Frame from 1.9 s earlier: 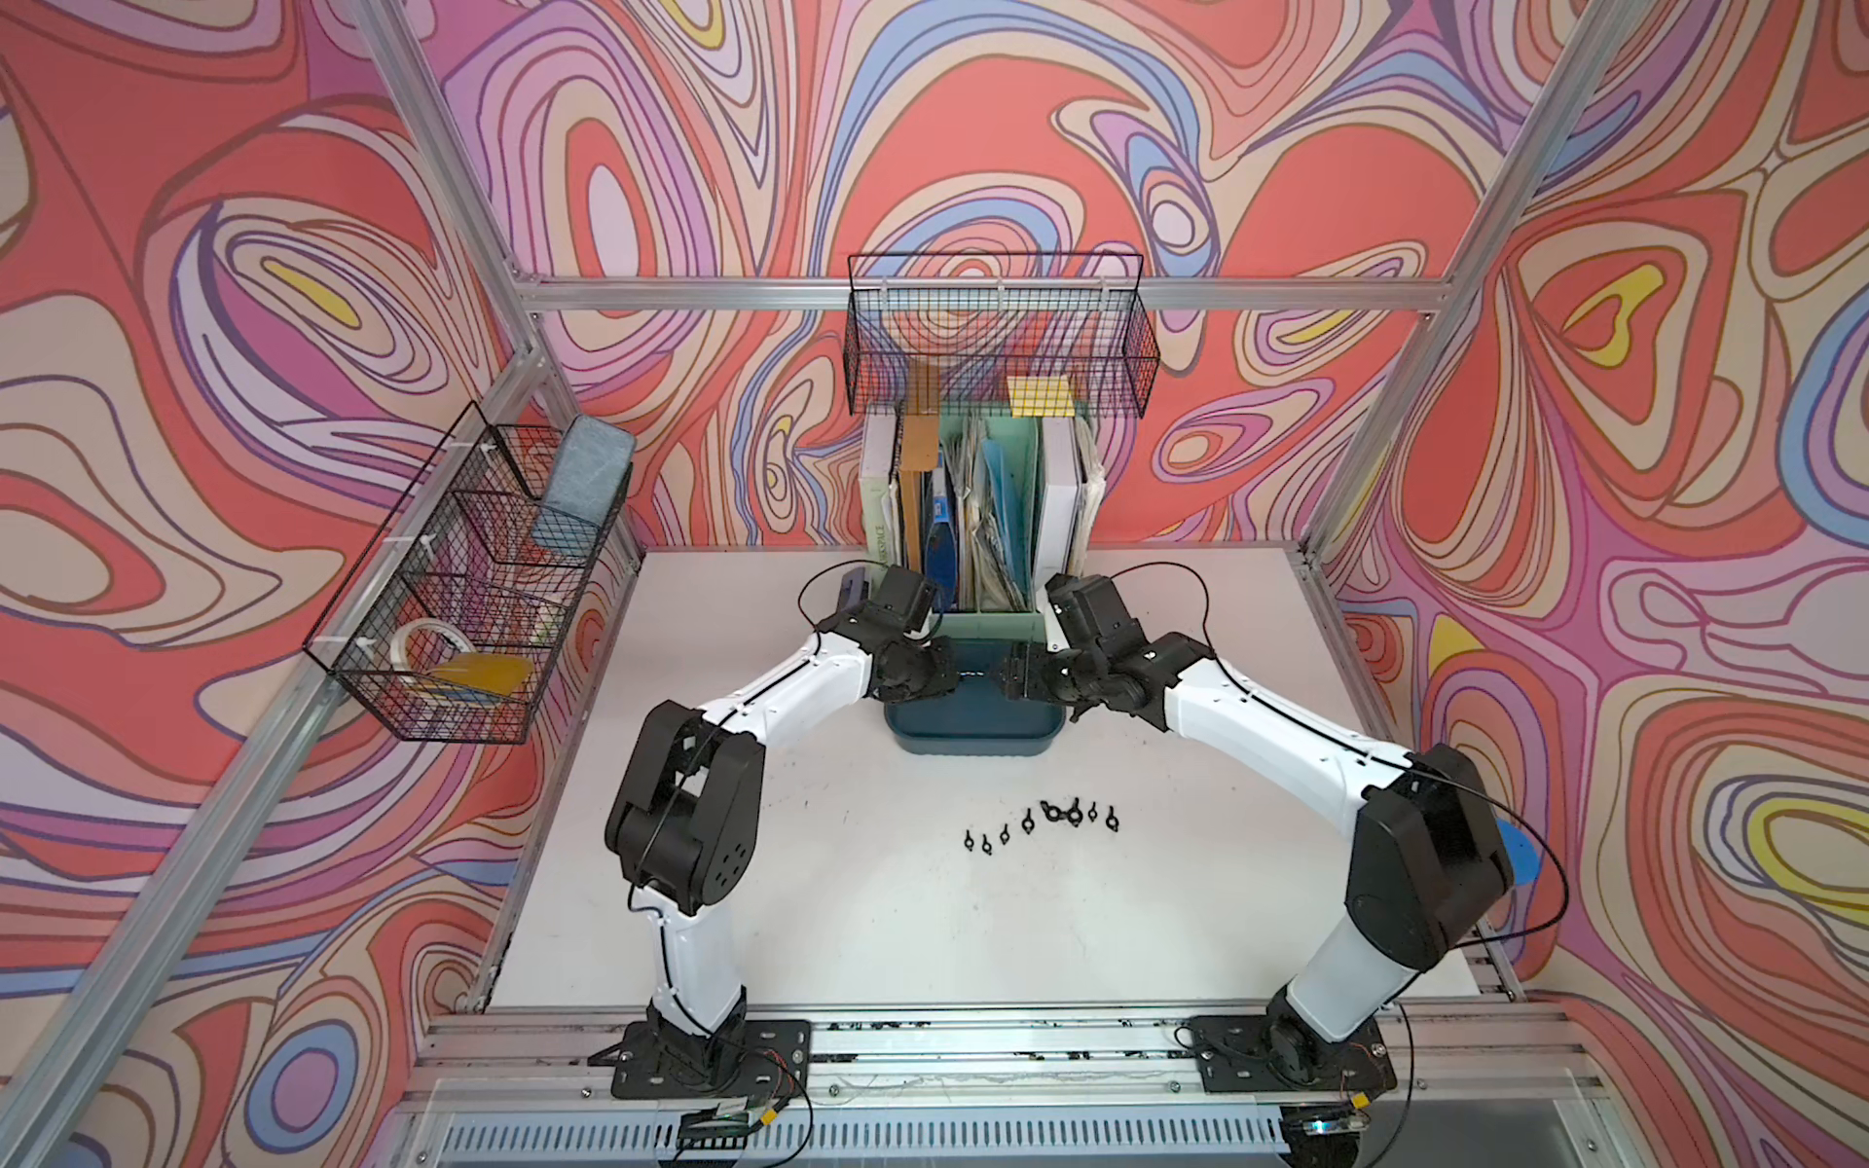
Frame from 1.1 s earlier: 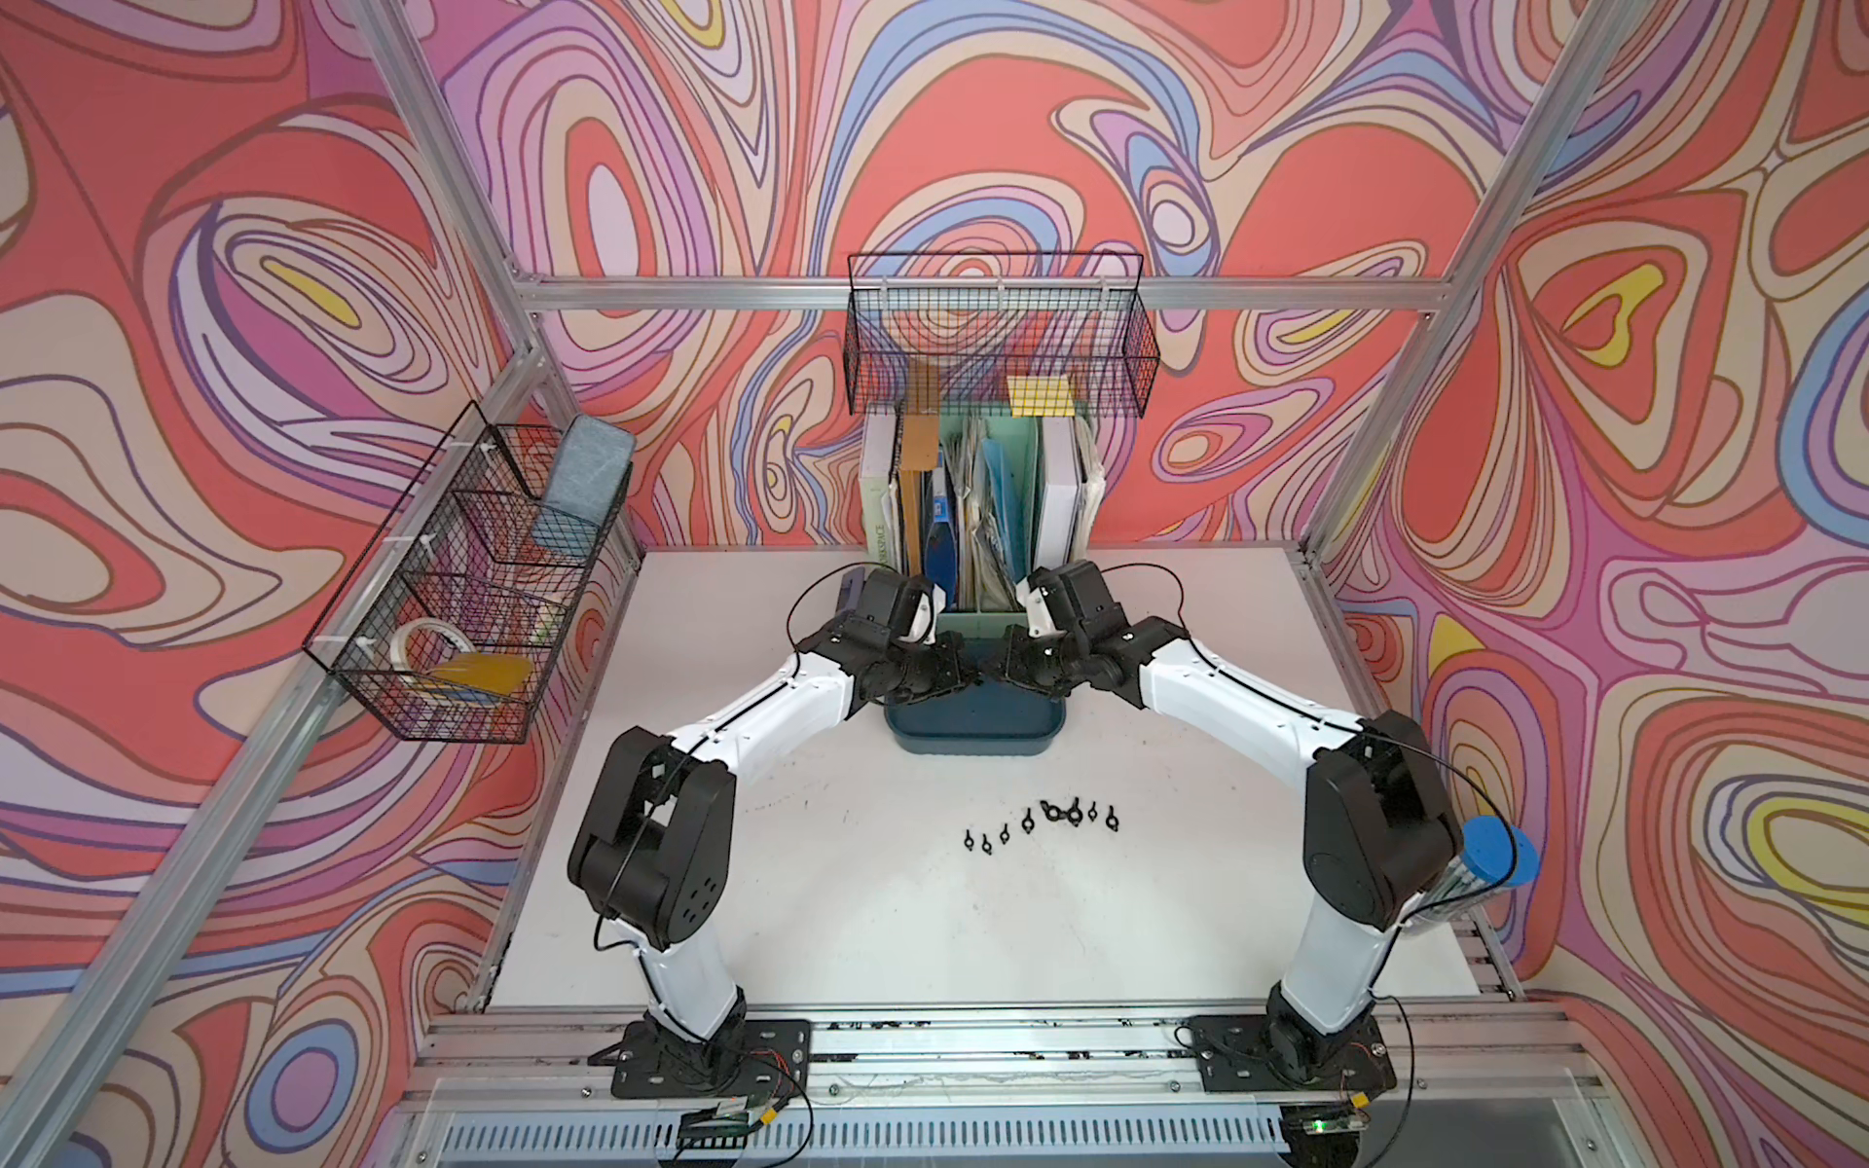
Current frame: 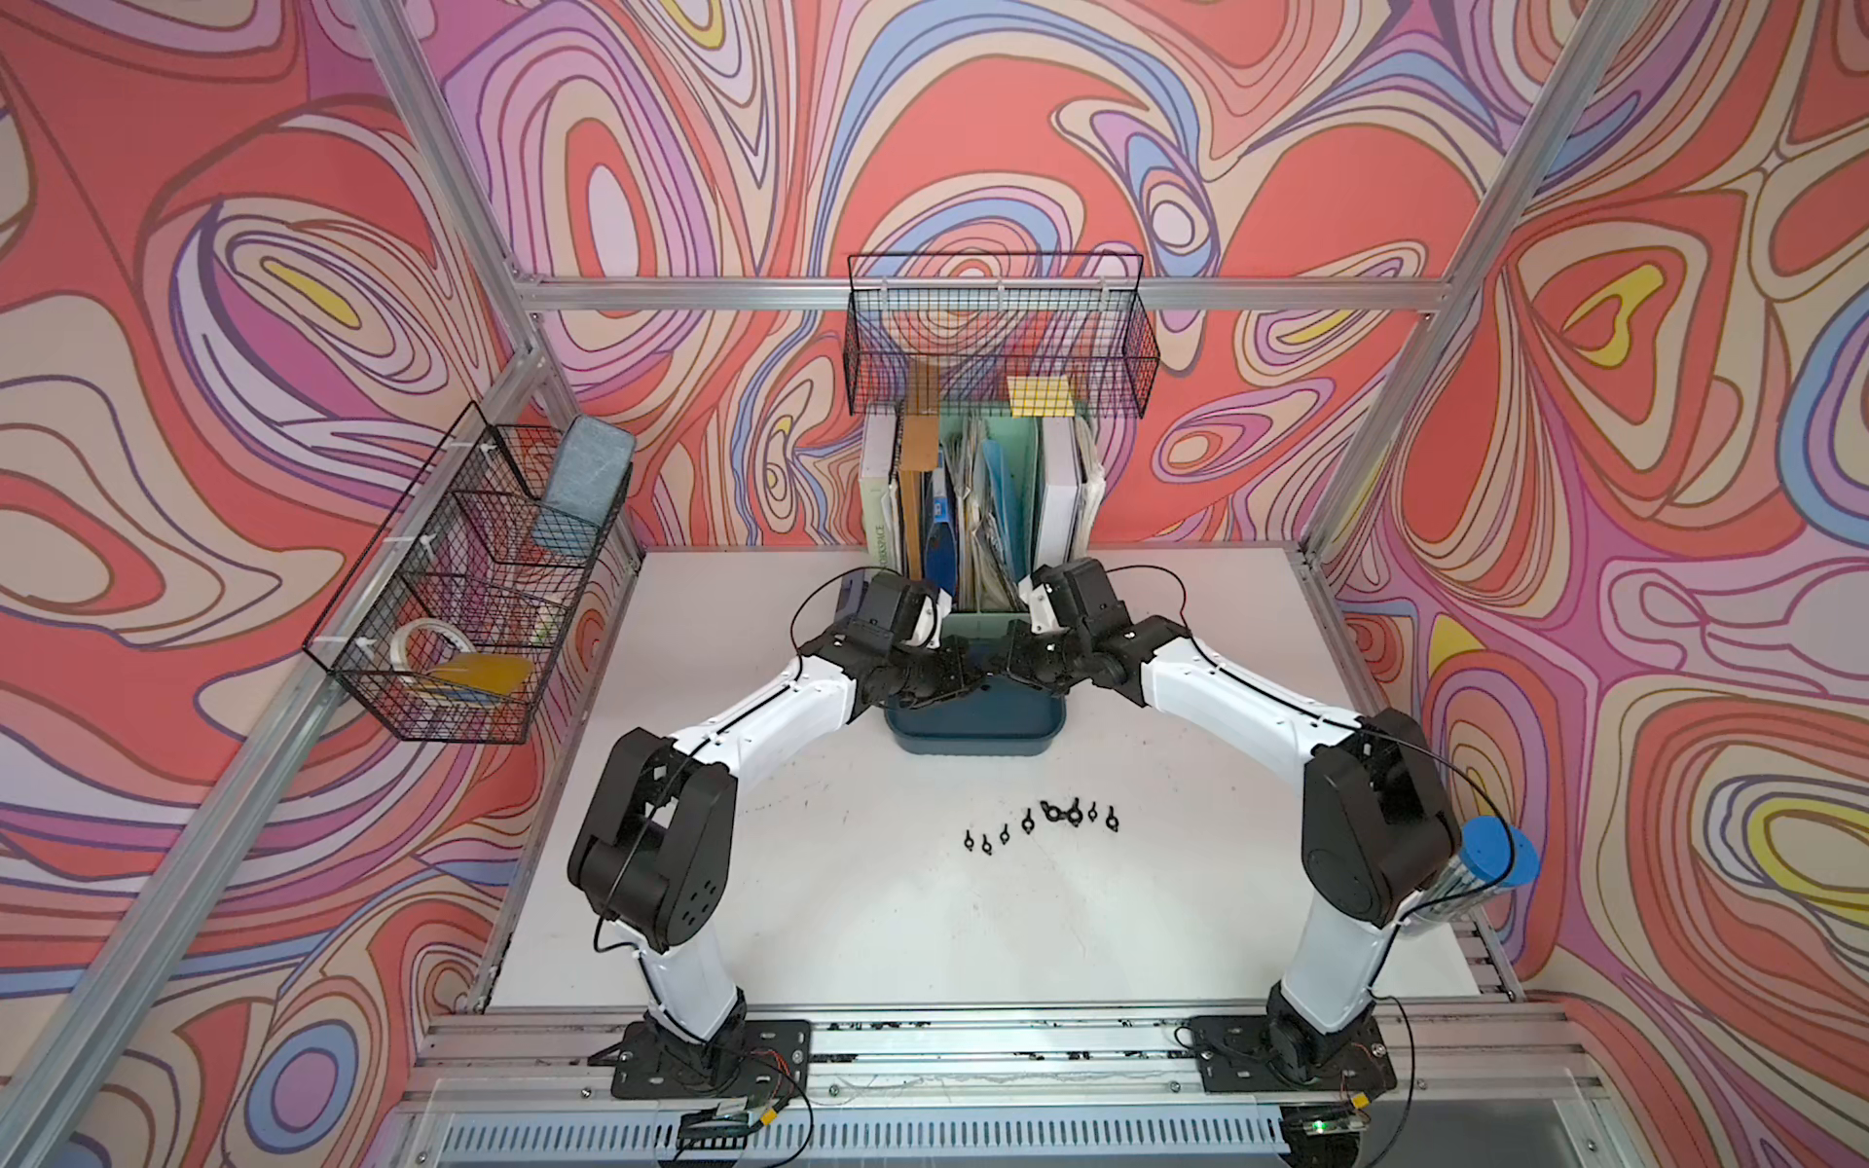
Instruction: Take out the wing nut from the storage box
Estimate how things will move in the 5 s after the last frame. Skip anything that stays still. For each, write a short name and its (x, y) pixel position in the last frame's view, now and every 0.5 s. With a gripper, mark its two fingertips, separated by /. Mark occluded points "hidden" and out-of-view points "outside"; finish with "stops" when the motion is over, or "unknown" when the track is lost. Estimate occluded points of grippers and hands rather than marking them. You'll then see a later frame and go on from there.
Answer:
black wing nut: (987, 680) (1013, 686) (1090, 732) (1135, 798) (1127, 814) stops
robot's left gripper: (983, 681)/(986, 680) (968, 684)/(997, 674) (923, 675)/(981, 657) (888, 660)/(951, 643) (873, 667)/(937, 650) (873, 666)/(937, 648) (879, 666)/(941, 651) (904, 669)/(943, 666) (916, 677)/(939, 678) stops
robot's right gripper: (985, 665)/(986, 665) (999, 669)/(1000, 670) (1088, 711)/(1089, 711) (1140, 782)/(1141, 782) (1129, 798)/(1130, 798) (1130, 806)/(1131, 806) (1118, 794)/(1139, 797) (1065, 700)/(1120, 711) (1050, 686)/(1113, 701) stops

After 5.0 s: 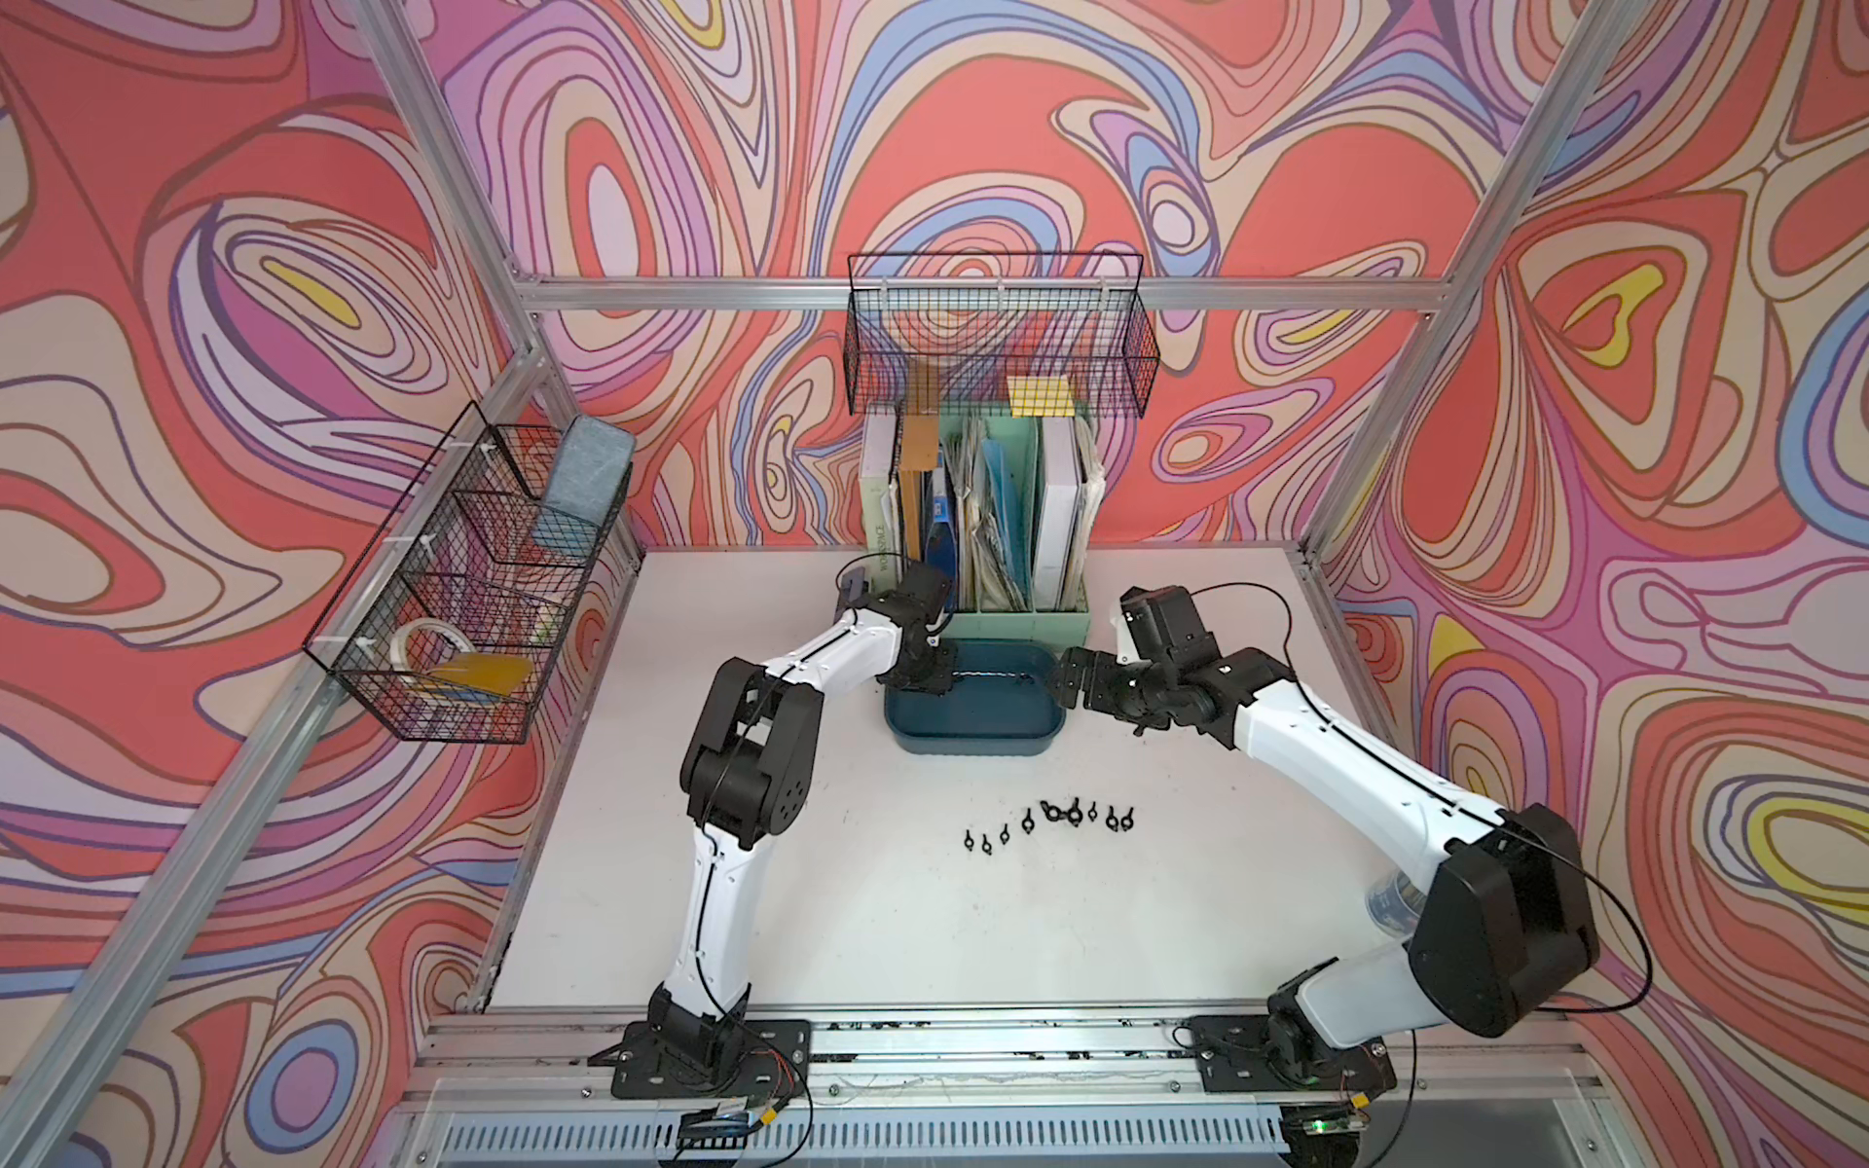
black wing nut: (934, 686) (934, 686) (948, 685) (961, 683) (993, 689) (1002, 686) (1004, 686) (1014, 689) (1060, 729) (1115, 779) (1144, 810)
robot's left gripper: (924, 681)/(945, 683) (931, 681)/(942, 682) (932, 688)/(938, 689) (958, 675)/(963, 675) (990, 690)/(995, 690) (999, 684)/(1003, 683) (1002, 685)/(1006, 684) (989, 685)/(1013, 682) (945, 662)/(998, 654) stops
robot's right gripper: (1051, 683)/(1114, 699) (1051, 682)/(1114, 699) (1049, 680)/(1111, 698) (1025, 651)/(1066, 665) (1011, 654)/(1024, 659) (1007, 661)/(1016, 664) (1005, 668)/(1007, 669) (1010, 672)/(1013, 673) (1066, 701)/(1069, 702) (1136, 767)/(1138, 767) (1148, 798)/(1151, 799)

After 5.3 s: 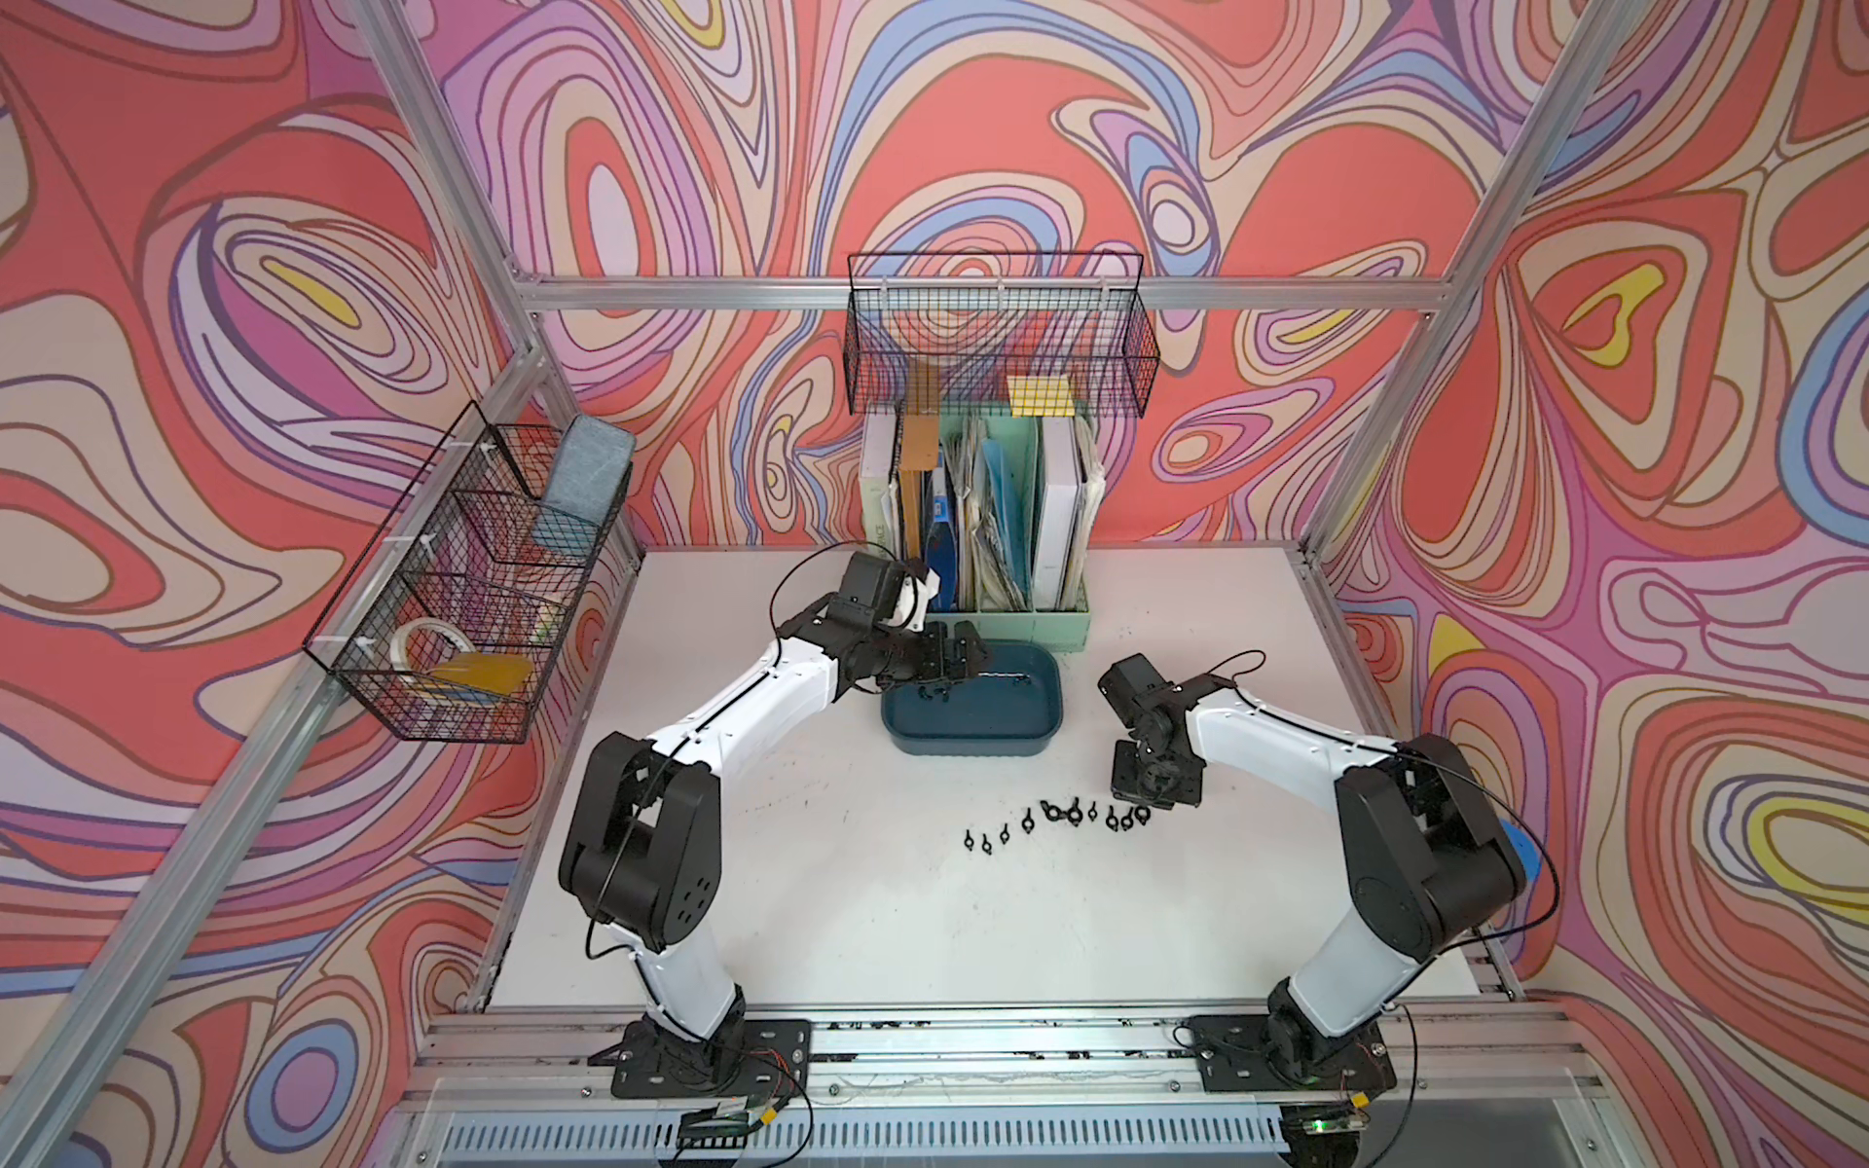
robot's left gripper: (933, 667)/(991, 659) (929, 669)/(987, 660) (917, 666)/(979, 658) (893, 670)/(954, 658) (861, 674)/(925, 661) (851, 684)/(917, 672) stops
robot's right gripper: (1146, 800)/(1148, 800) (1141, 803)/(1153, 805) (1121, 756)/(1161, 763) (1067, 685)/(1112, 684) (990, 679)/(1029, 667) (988, 688)/(1025, 673) (988, 694)/(1030, 676) (983, 691)/(1026, 676) (961, 696)/(1002, 691) (963, 689)/(1004, 683) (979, 678)/(1002, 678)

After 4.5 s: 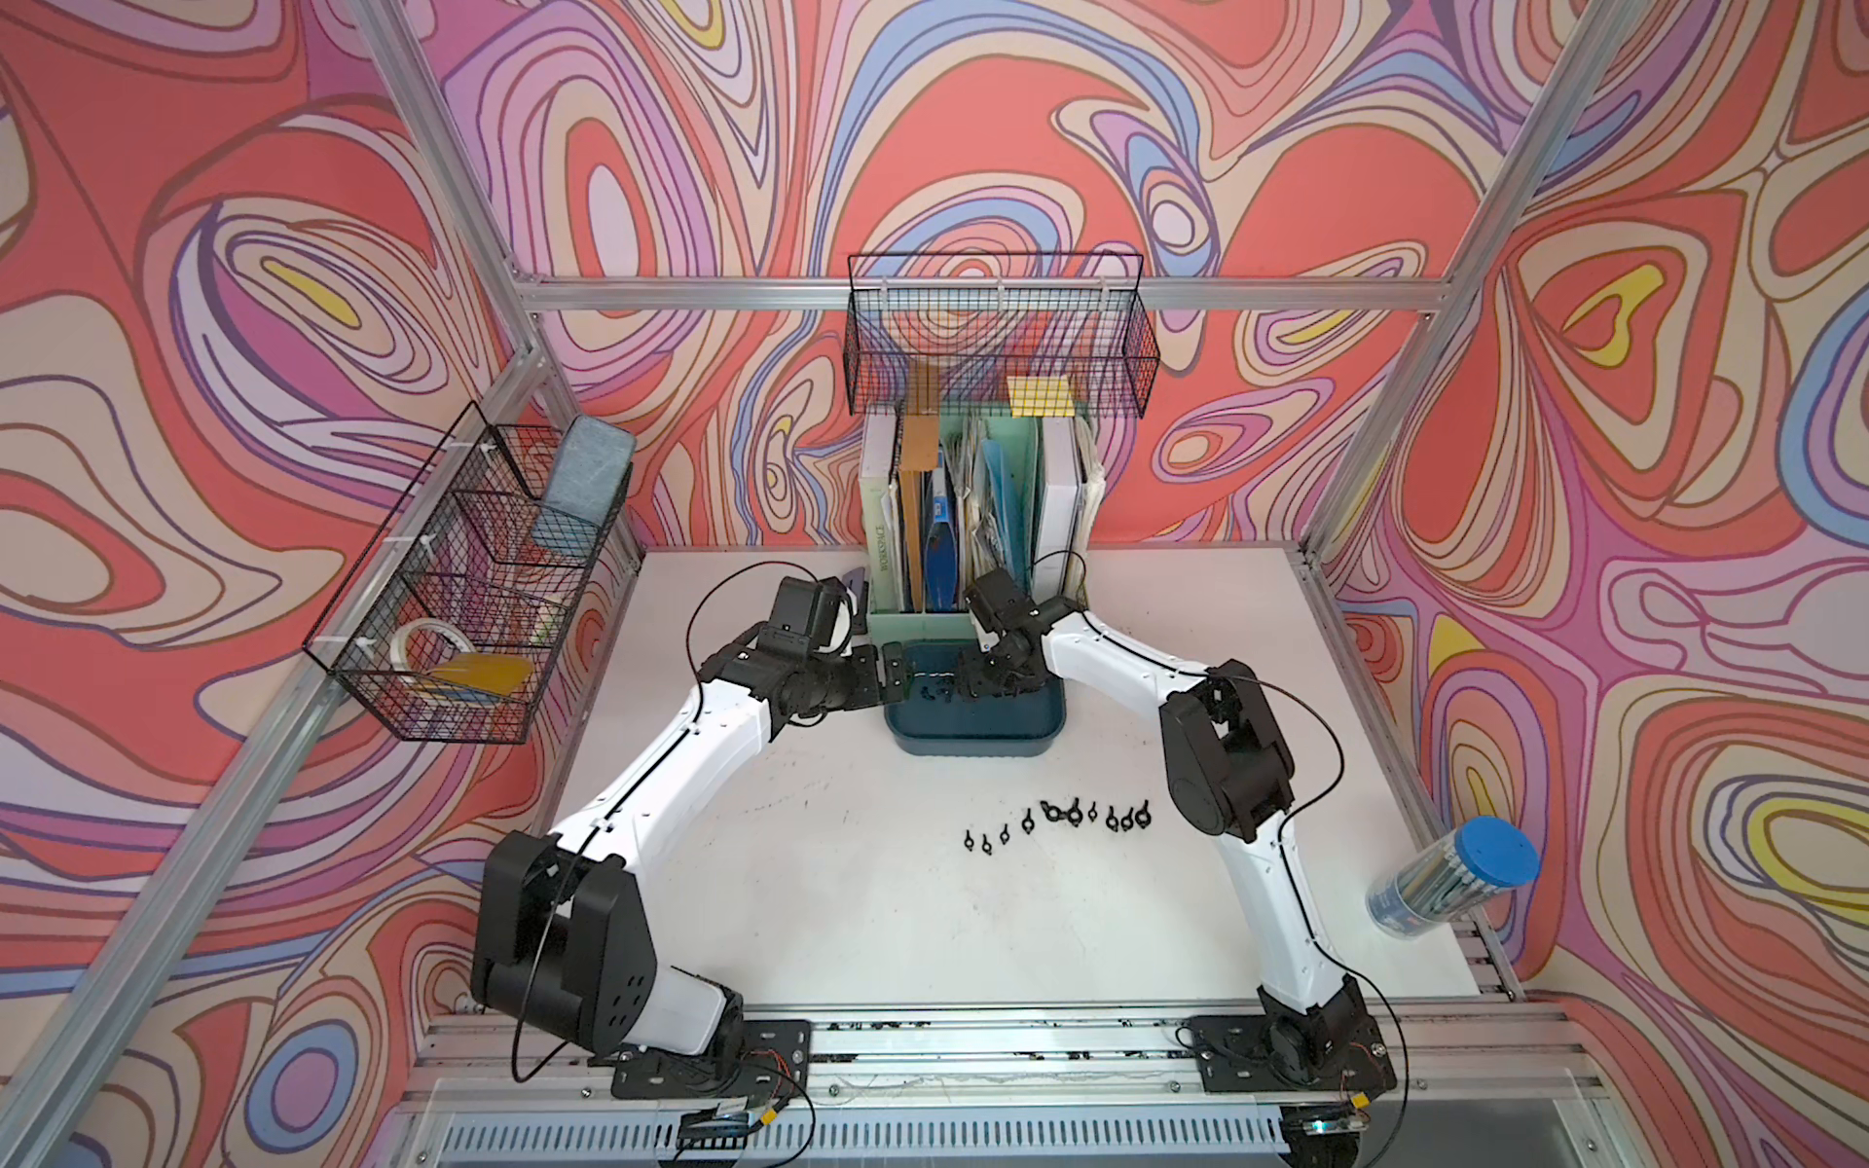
black wing nut: (952, 680) (963, 684) (973, 686) (975, 686) (978, 686) (982, 705) (971, 753) (937, 838) stops
robot's left gripper: (845, 688)/(911, 676) (845, 688)/(911, 676) (845, 686)/(911, 675) (844, 686)/(910, 674) (844, 686)/(910, 674) (840, 681)/(907, 670) (816, 690)/(886, 677) (781, 711)/(856, 695) stops
robot's right gripper: (963, 689)/(1004, 683) (979, 677)/(1002, 678) (985, 687)/(1005, 688) (989, 684)/(997, 684) (996, 687)/(997, 687) (1006, 675)/(1007, 675) (967, 749)/(968, 749) (949, 825)/(950, 825) (952, 843)/(953, 843) (949, 849)/(964, 846) (927, 787)/(969, 777)

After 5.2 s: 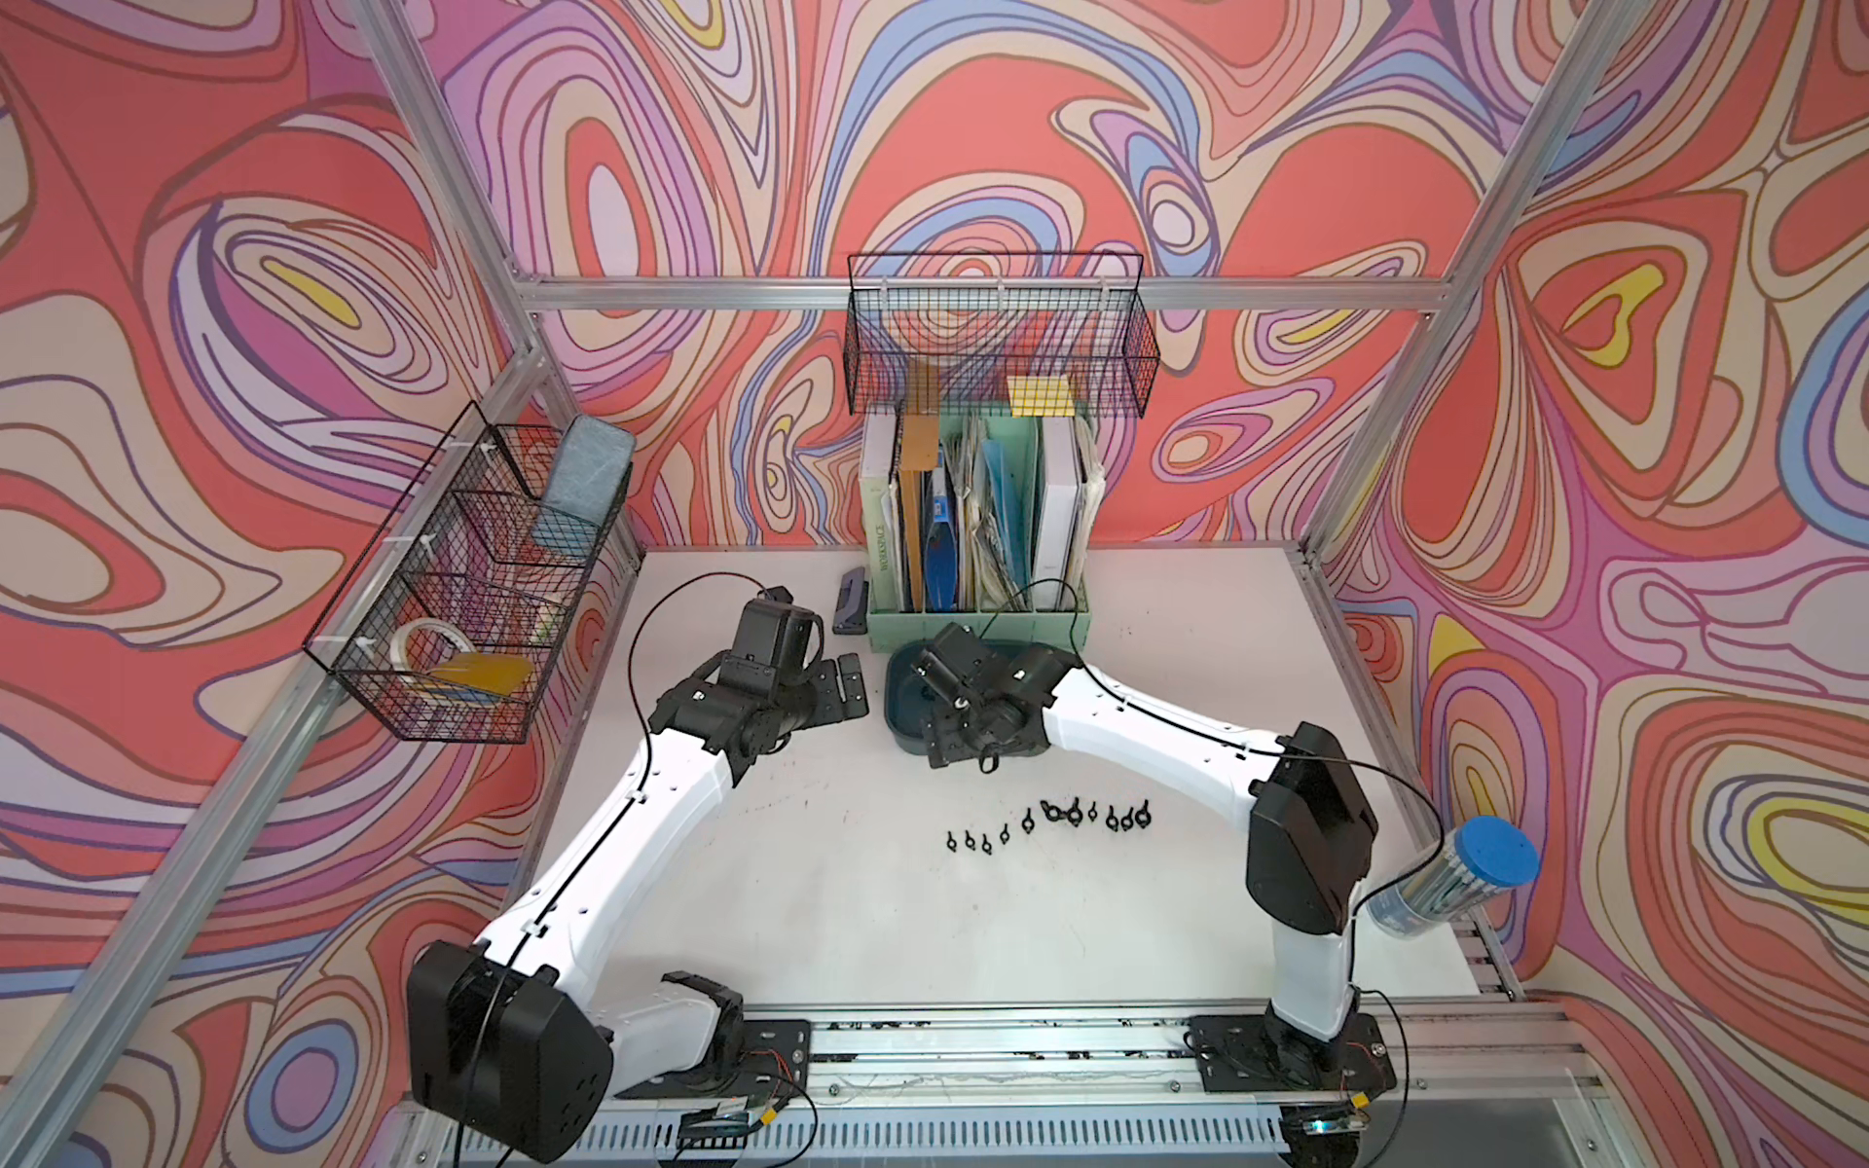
robot's left gripper: (784, 697)/(858, 682) (818, 692)/(879, 682) (878, 678)/(906, 673) (913, 688)/(934, 684) stops
robot's right gripper: (936, 744)/(994, 734) (968, 689)/(1037, 687) (983, 669)/(1051, 672) (988, 662)/(1055, 666) stops

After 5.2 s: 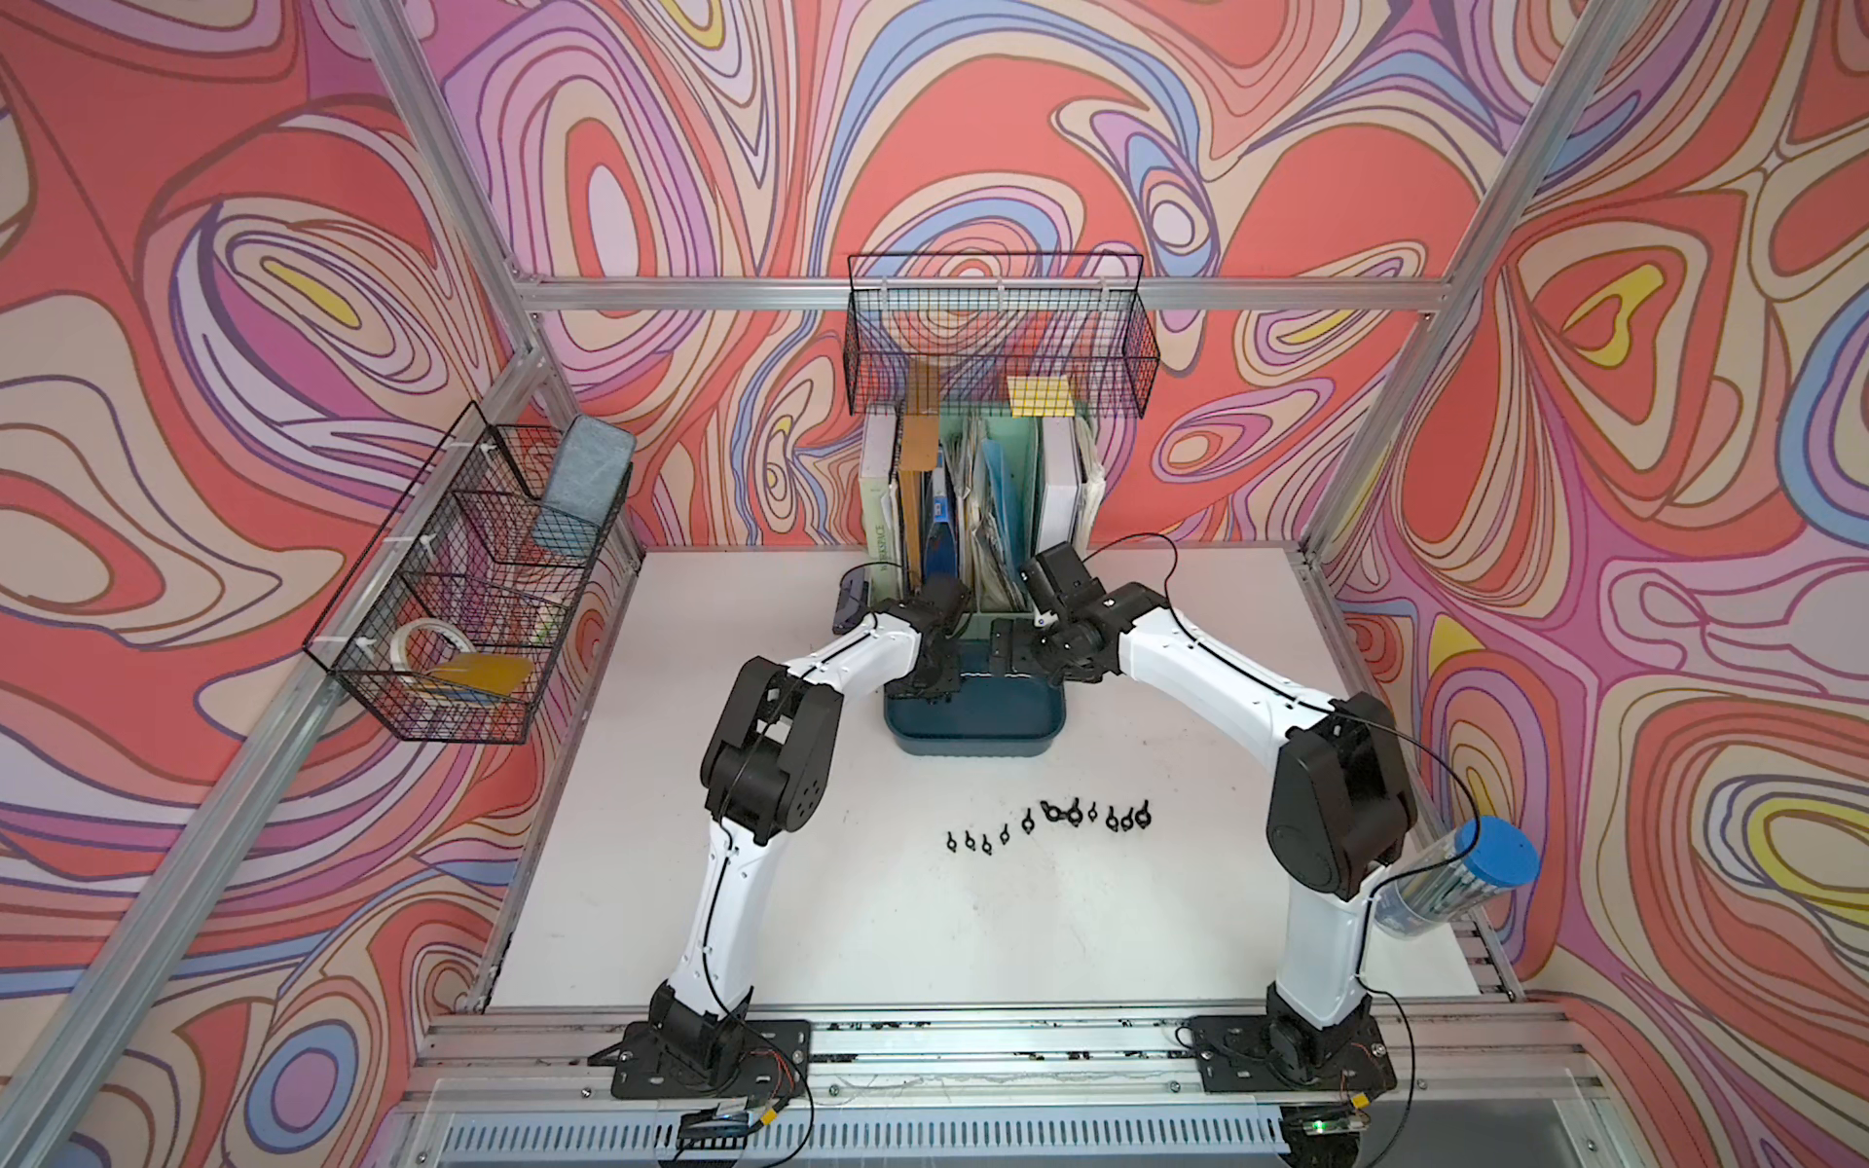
robot's left gripper: (926, 688)/(929, 688) (914, 698)/(932, 697) (923, 689)/(948, 687) (925, 686)/(955, 683) (880, 648)/(936, 639) (834, 668)/(902, 653) (825, 669)/(895, 653) (825, 669)/(893, 653) (841, 682)/(899, 660) (855, 684)/(893, 656) (889, 680)/(908, 658)
robot's right gripper: (994, 656)/(1059, 663) (993, 659)/(1059, 666) (992, 661)/(1057, 669) (990, 665)/(1054, 672) (985, 685)/(1021, 685) (948, 687)/(963, 684) (938, 693)/(950, 690) (944, 692)/(945, 691) (949, 682)/(949, 682) (951, 676)/(952, 676) (939, 663)/(939, 663)

